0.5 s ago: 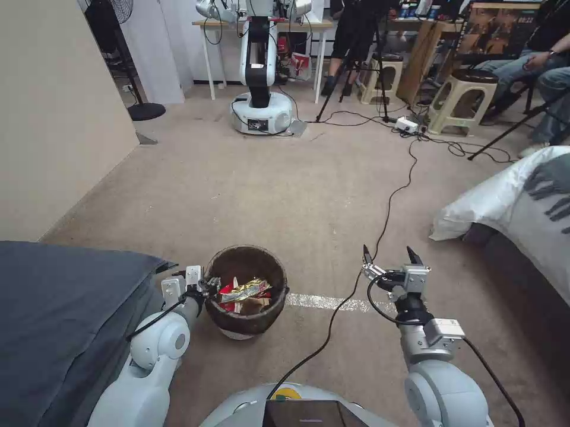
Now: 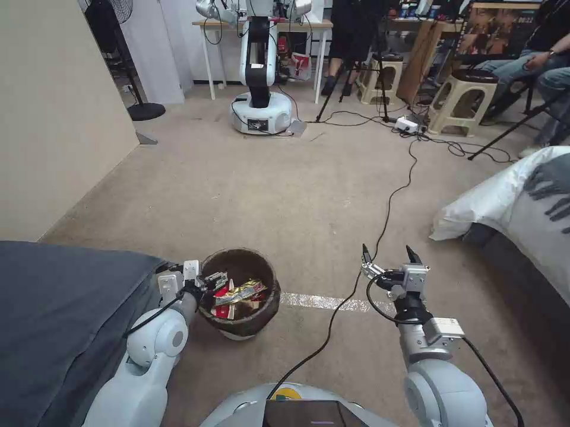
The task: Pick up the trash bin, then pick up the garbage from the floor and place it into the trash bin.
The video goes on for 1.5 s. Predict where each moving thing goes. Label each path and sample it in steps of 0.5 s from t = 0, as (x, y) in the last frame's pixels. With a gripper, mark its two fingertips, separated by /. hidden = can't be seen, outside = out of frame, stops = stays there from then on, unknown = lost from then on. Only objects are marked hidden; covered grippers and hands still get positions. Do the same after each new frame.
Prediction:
robot's left gripper: (201, 270)/(228, 266) (191, 262)/(223, 258) (159, 238)/(198, 238) (130, 250)/(177, 251)
robot's right gripper: (405, 249)/(365, 247) (403, 247)/(362, 245) (402, 249)/(362, 247) (415, 256)/(372, 251)

